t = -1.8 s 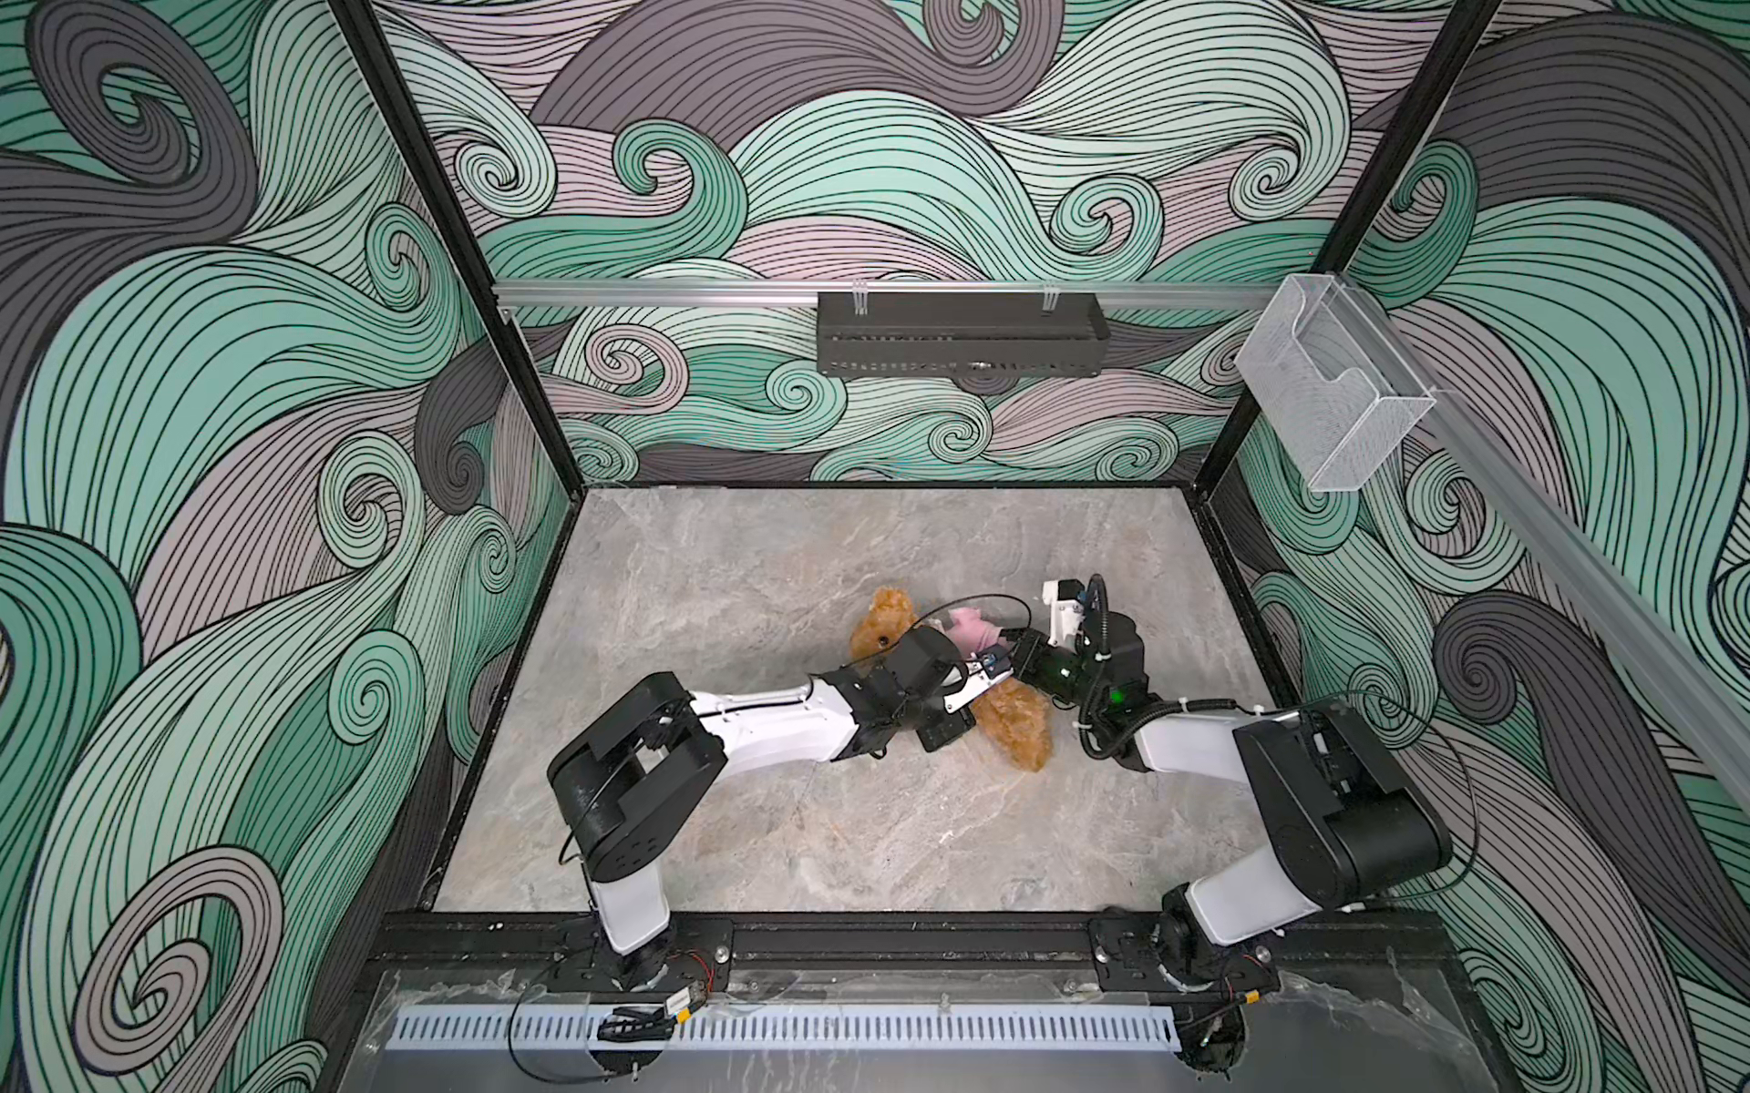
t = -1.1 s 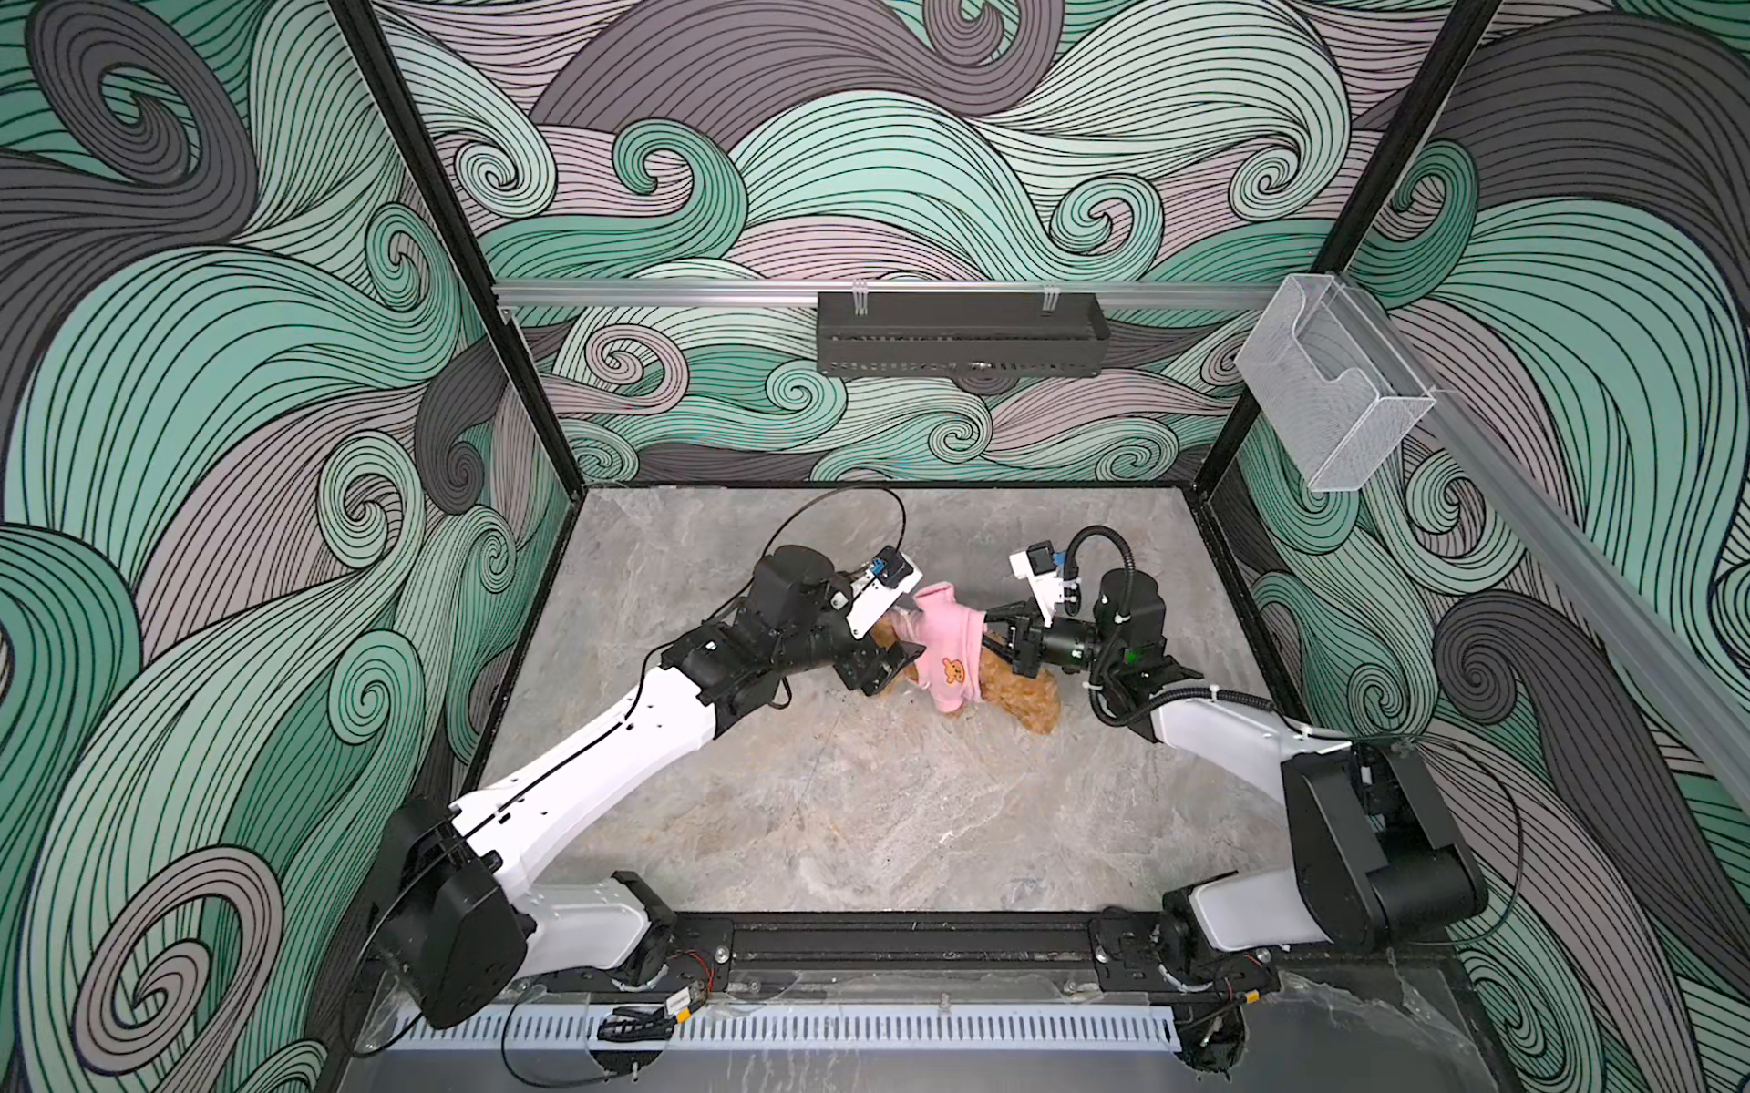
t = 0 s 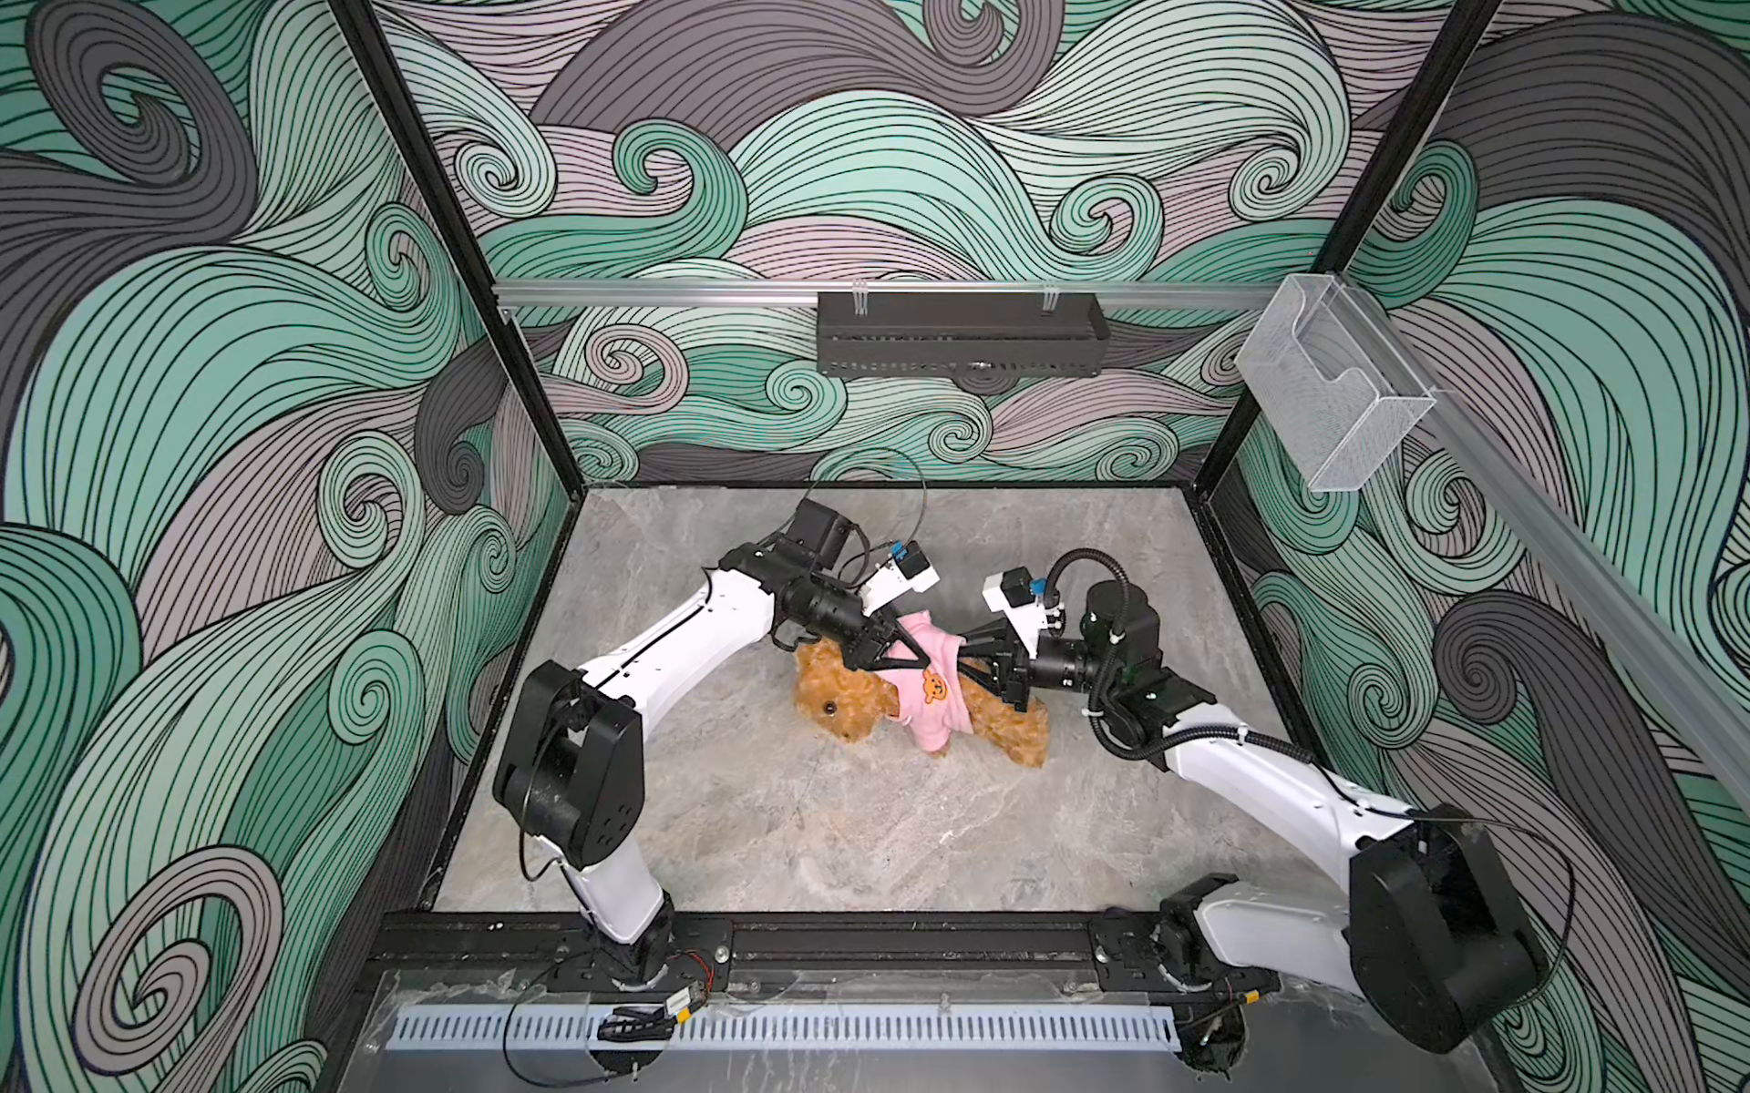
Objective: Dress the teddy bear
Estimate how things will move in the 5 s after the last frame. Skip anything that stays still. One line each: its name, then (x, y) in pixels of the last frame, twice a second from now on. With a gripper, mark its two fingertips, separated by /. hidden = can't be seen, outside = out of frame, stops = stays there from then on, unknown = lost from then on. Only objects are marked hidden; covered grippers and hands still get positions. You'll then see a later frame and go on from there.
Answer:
robot's left gripper: (922, 649)/(927, 661) (907, 638)/(911, 645) (911, 649)/(917, 663) (886, 630)/(897, 652) (898, 650)/(900, 655) (909, 673)/(912, 682) (916, 682)/(919, 695) (908, 675)/(912, 689) (905, 668)/(909, 679) (914, 679)/(919, 699) (921, 681)/(927, 706)
robot's right gripper: (940, 656)/(943, 647) (949, 674)/(980, 626) (931, 676)/(949, 647) (946, 689)/(952, 679) (941, 691)/(946, 680) (941, 691)/(946, 680) (939, 692)/(944, 681) stops

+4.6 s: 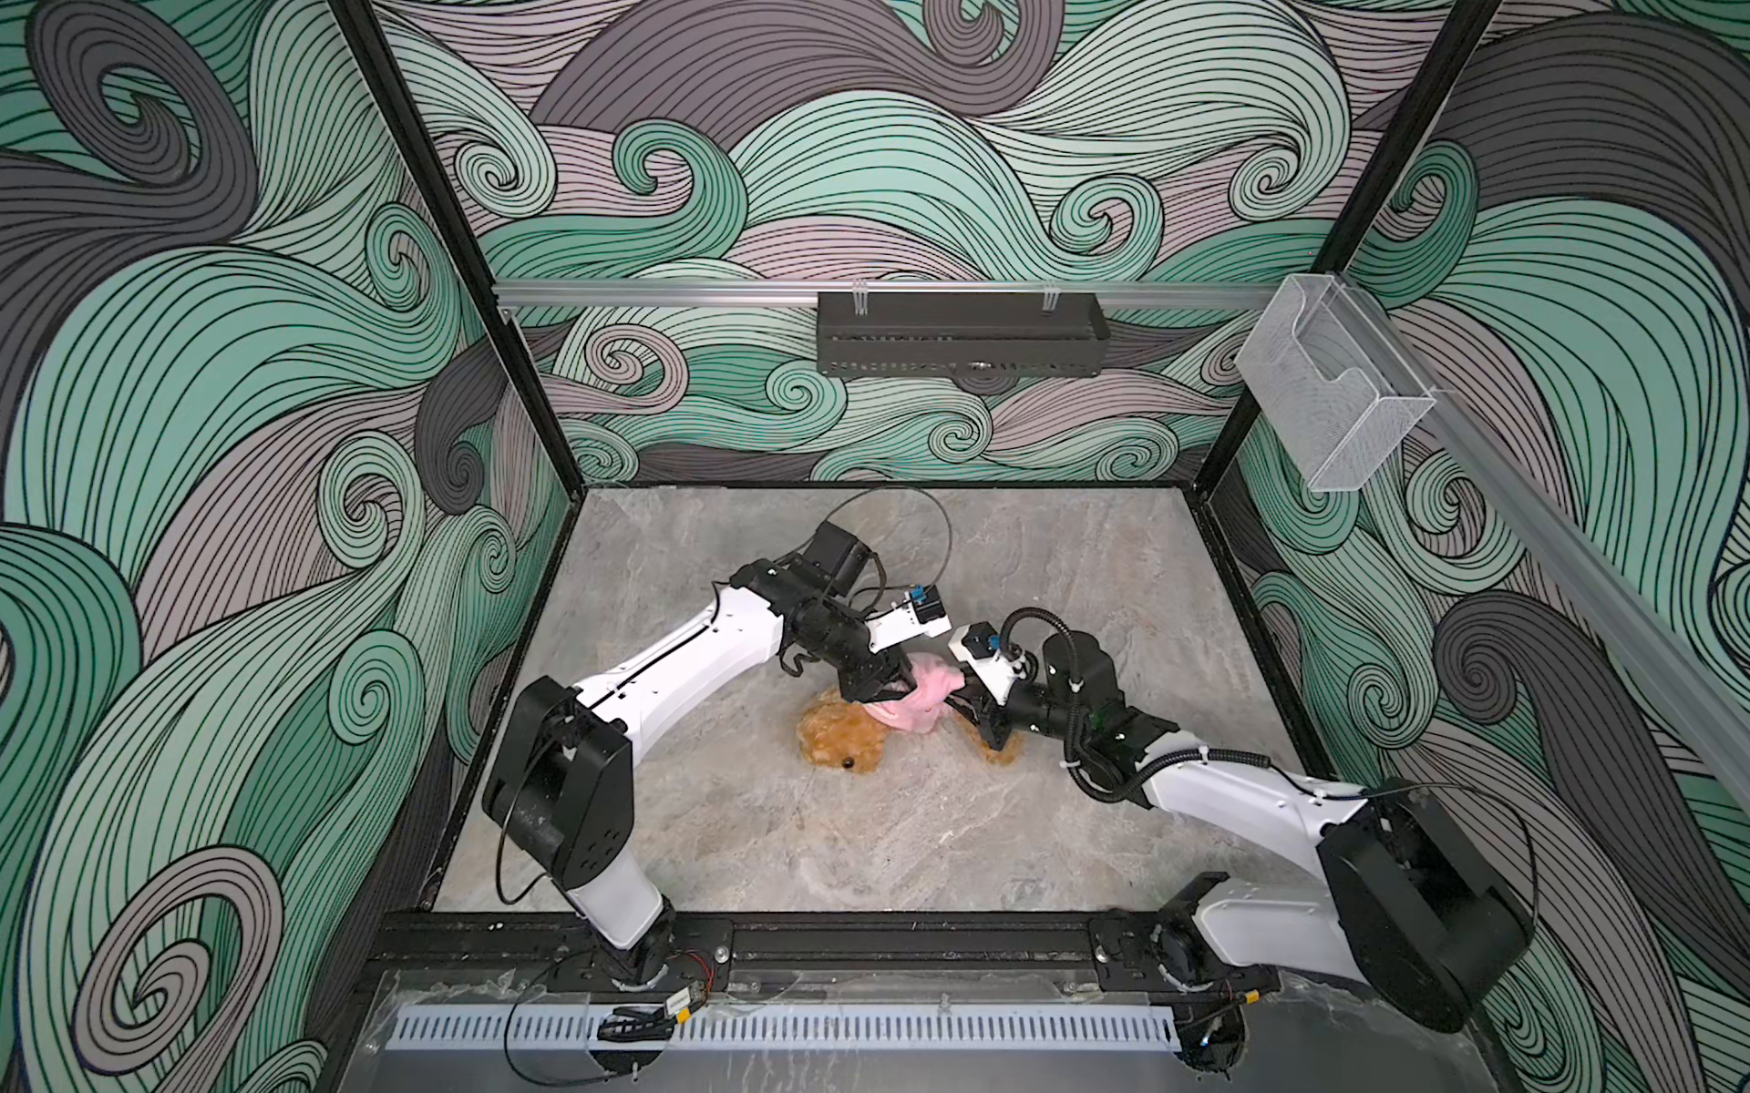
brown teddy bear: (902, 713) (900, 713) (904, 700) (907, 684) (905, 681) (901, 686) (900, 689) (882, 679) (877, 681) (880, 691) (884, 693)
small pink shirt: (913, 689) (916, 694) (921, 678) (922, 660) (920, 658) (917, 666) (916, 672) (900, 651) (900, 654) (911, 675) (907, 677)
robot's left gripper: (914, 679)/(920, 700) (922, 677)/(929, 702) (927, 671)/(928, 673) (910, 632)/(911, 633) (893, 620)/(894, 621) (903, 648)/(904, 650) (908, 653)/(910, 655) (883, 637)/(884, 638) (900, 641)/(901, 642) (916, 649)/(917, 650) (878, 630)/(880, 630)
robot's right gripper: (933, 689)/(938, 681) (926, 684)/(931, 678) (932, 672)/(937, 668) (951, 658)/(955, 654) (946, 653)/(951, 648) (928, 681)/(957, 648) (941, 674)/(944, 670) (941, 672)/(948, 666) (931, 676)/(960, 638) (931, 678)/(937, 671) (934, 674)/(935, 673)

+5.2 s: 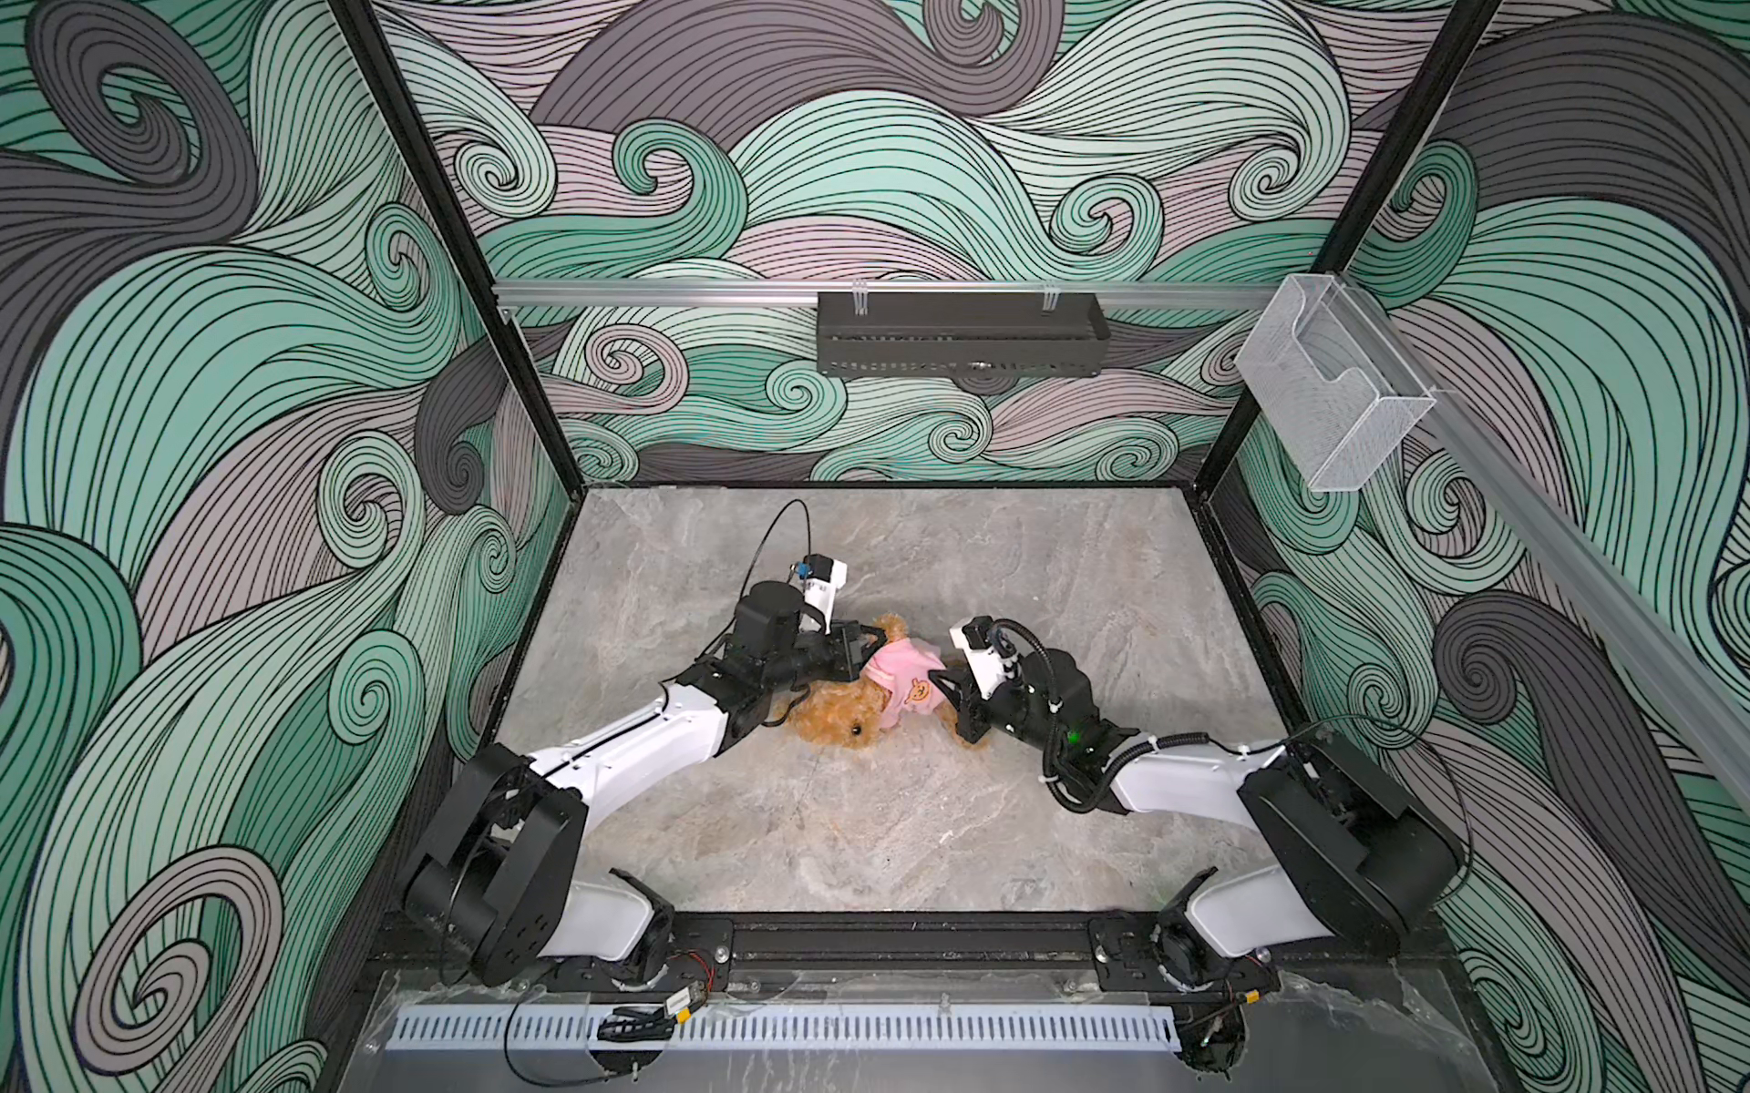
brown teddy bear: (886, 694) (890, 691) (891, 691) (891, 689) (891, 685) (891, 682) (890, 682) (892, 681) (904, 678) (935, 683) (923, 673)
robot's left gripper: (879, 632)/(880, 632) (890, 603)/(912, 615) (929, 627)/(950, 652) (952, 650)/(958, 658) (929, 621)/(930, 622) (913, 612)/(914, 612) (928, 622)/(929, 622) (937, 622)/(938, 622) stops
robot's right gripper: (933, 674)/(934, 673) (945, 681)/(945, 681) (945, 681)/(945, 681) (946, 684)/(947, 683) (957, 674)/(958, 674) (956, 691)/(980, 675) (925, 671)/(958, 640) (898, 655)/(926, 633) (907, 654)/(933, 639) (918, 663)/(955, 641) (988, 642)/(1027, 623)

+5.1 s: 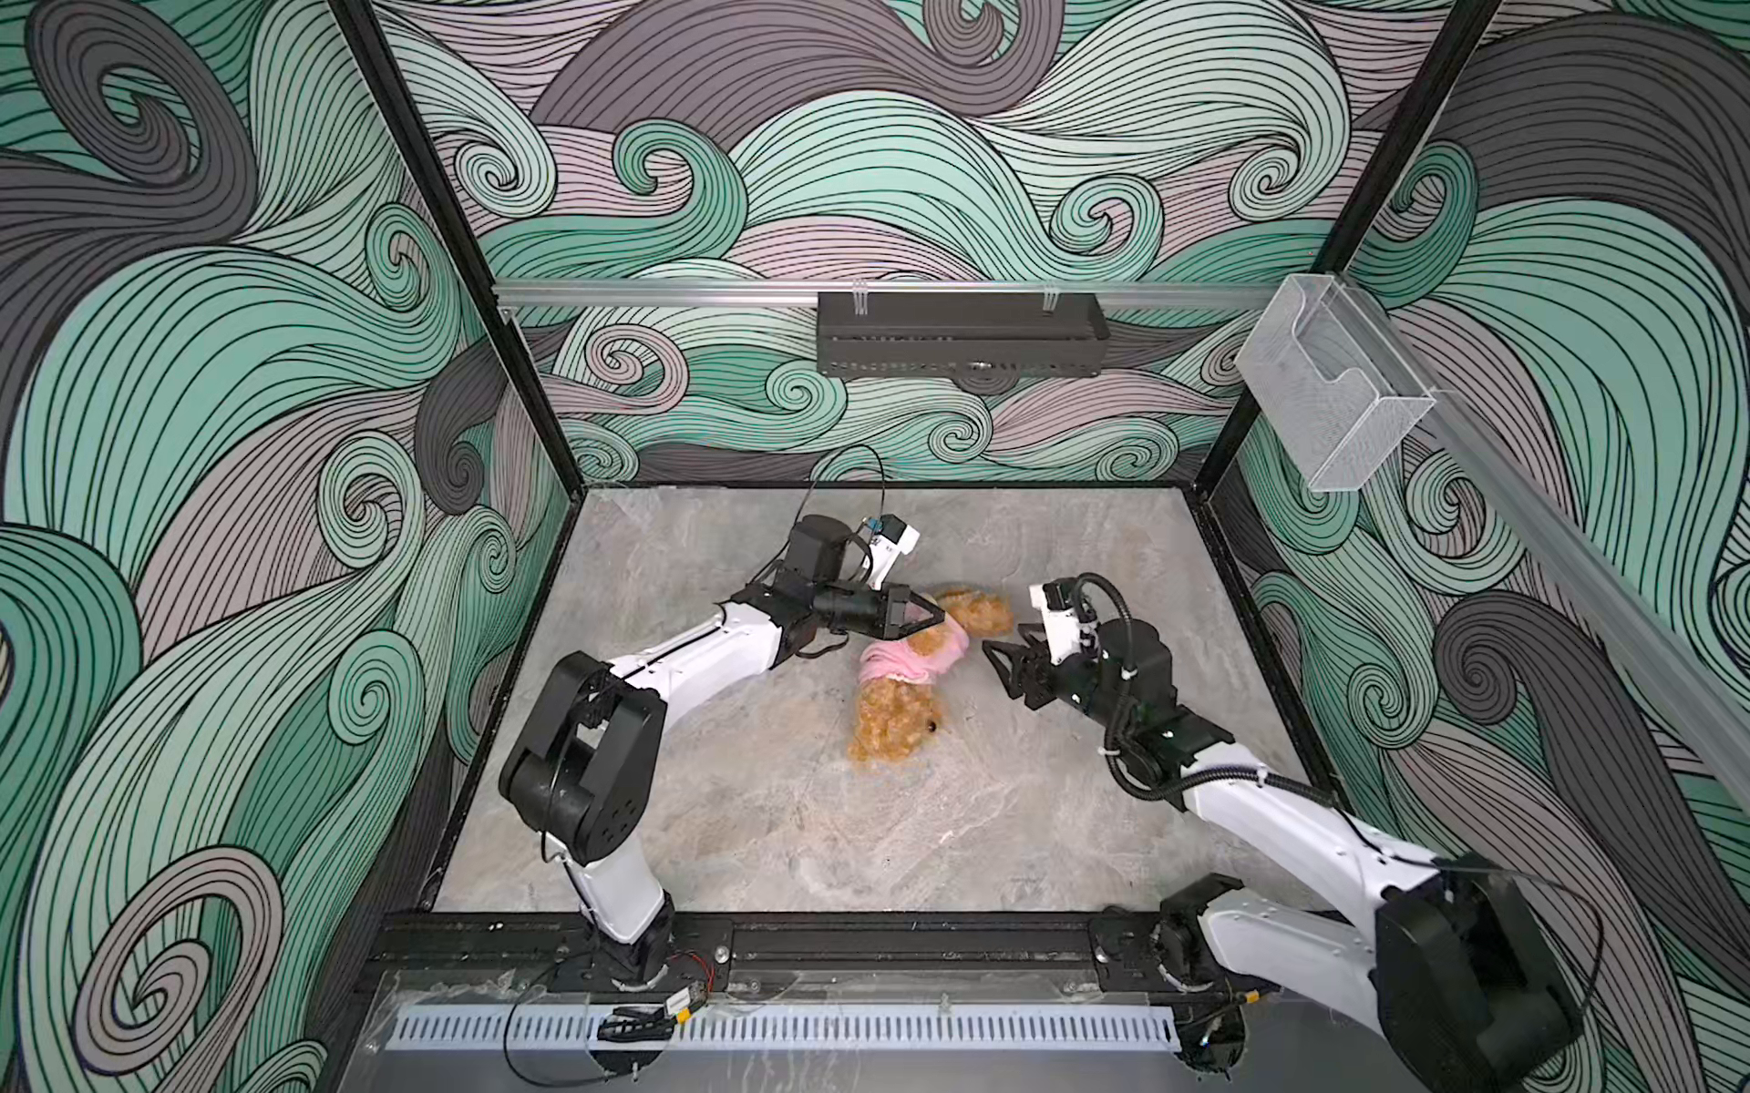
brown teddy bear: (919, 669) (919, 680) (926, 675) (929, 671) (919, 665) (921, 659) (910, 662) (889, 656) (877, 640) (872, 644) (900, 697)
small pink shirt: (911, 656) (913, 669) (935, 655) (945, 646) (917, 646) (917, 638) (909, 644) (894, 642) (885, 627) (884, 630) (907, 682)
robot's left gripper: (942, 617)/(943, 617) (945, 627)/(946, 628) (943, 634)/(944, 634) (931, 626)/(932, 627) (931, 601)/(932, 601) (963, 599)/(964, 599) (885, 589)/(906, 581) (829, 598)/(870, 589) (860, 589)/(864, 589) (890, 648)/(909, 659) (907, 664)/(946, 689)
robot's right gripper: (983, 645)/(1015, 630) (946, 636)/(959, 632) (970, 620)/(971, 620) (1008, 613)/(1010, 614) (999, 619)/(1014, 623) (1029, 604)/(1054, 606) (1018, 617)/(1045, 617) (1010, 619)/(1037, 620) (1016, 618)/(1044, 618) (1022, 613)/(1052, 614) (985, 623)/(1011, 620)

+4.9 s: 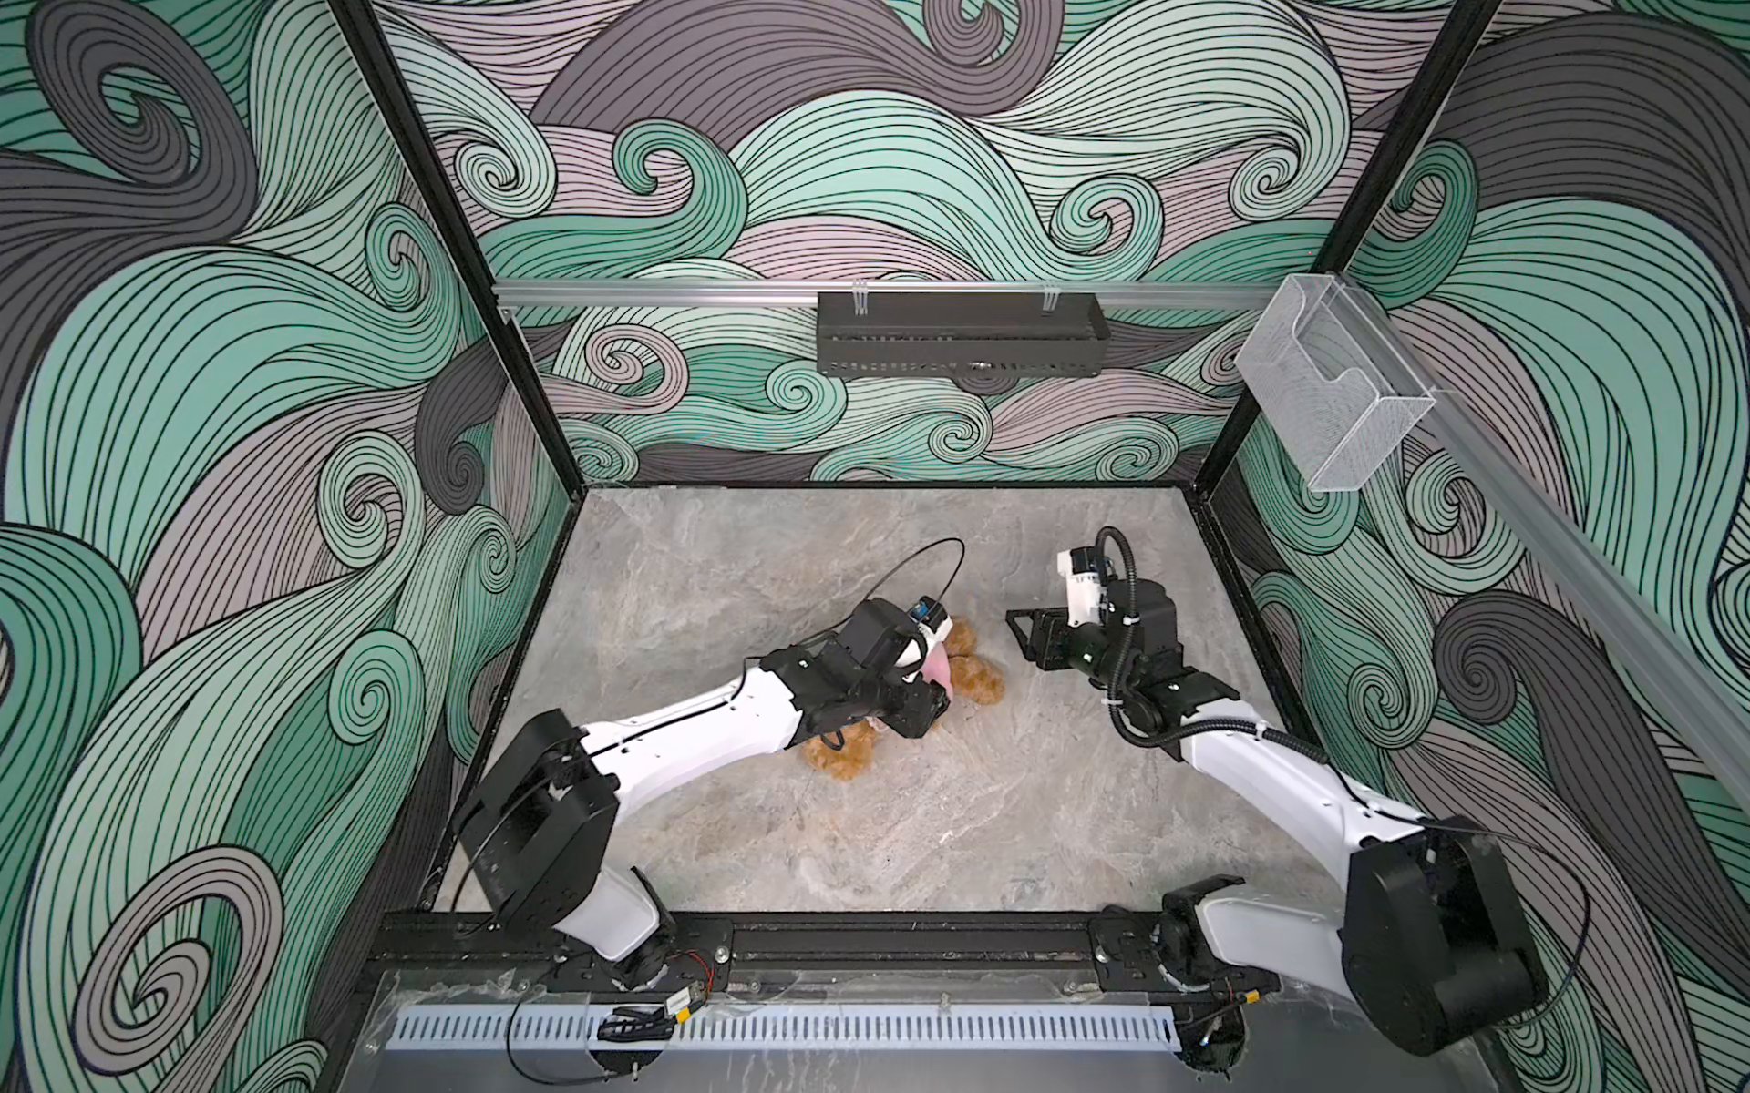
brown teddy bear: (900, 697) (895, 697) (898, 697) (905, 696) (892, 686) (869, 678) (859, 694) (862, 700) (900, 667) (939, 659) (954, 659)
small pink shirt: (908, 683) (900, 679) (906, 679) (913, 679) (901, 668) (886, 657) (876, 677) (878, 690) (899, 665) (933, 656) (946, 656)
robot's left gripper: (914, 682)/(947, 703) (828, 645)/(879, 655) (819, 725)/(859, 726) (847, 717)/(848, 717) (837, 690)/(838, 689) (824, 673)/(826, 673) (807, 663)/(834, 664) (696, 531)/(760, 531) (733, 575)/(788, 572) (745, 609)/(797, 601) (653, 610)/(725, 594)
robot's right gripper: (1006, 616)/(1034, 615) (933, 644)/(948, 643) (938, 655)/(939, 655) (980, 667)/(981, 667) (953, 662)/(984, 636) (907, 711)/(929, 658) (887, 686)/(890, 678) (864, 683)/(867, 680) (922, 658)/(932, 662) (993, 627)/(1027, 639) (1076, 611)/(1146, 616)

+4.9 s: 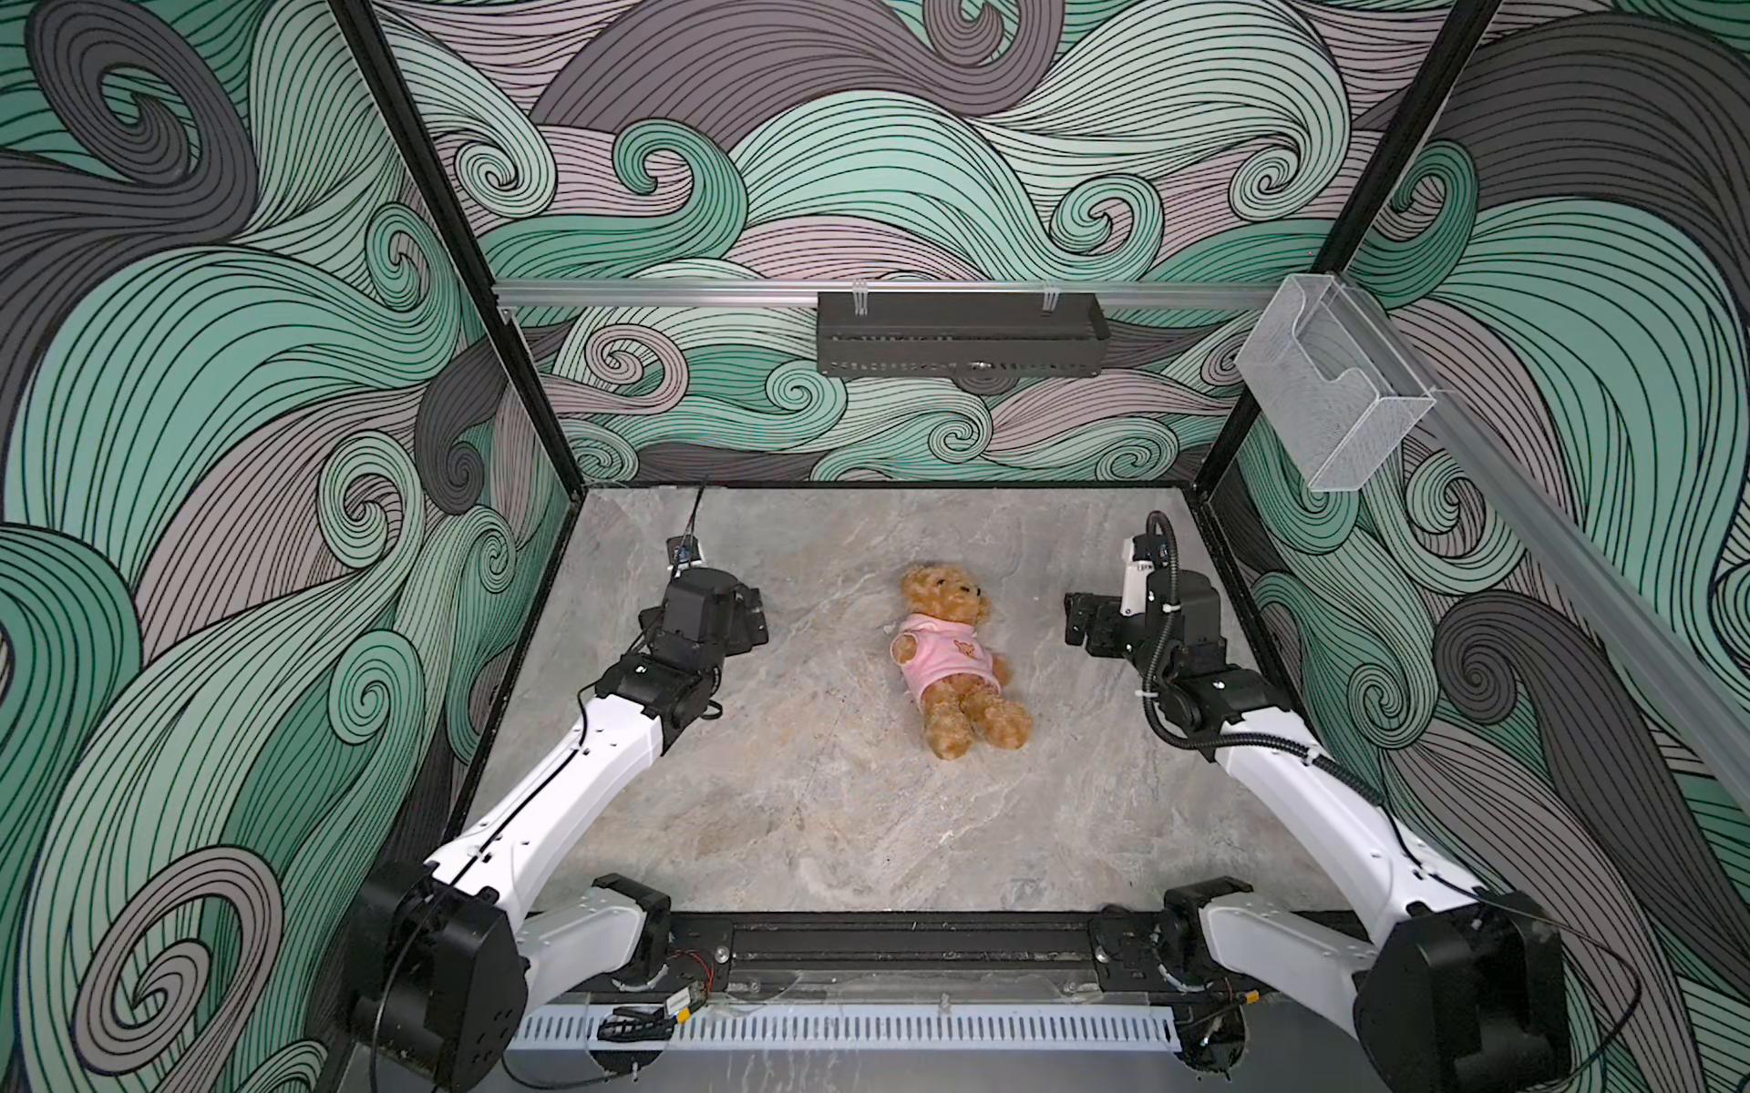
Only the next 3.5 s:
robot's left gripper: (674, 611)/(744, 597) (609, 631)/(677, 614) (624, 647)/(691, 637) (637, 638)/(701, 630) stops
robot's right gripper: (1067, 599)/(1131, 603) (1090, 643)/(1159, 644) (1084, 625)/(1152, 626) stops

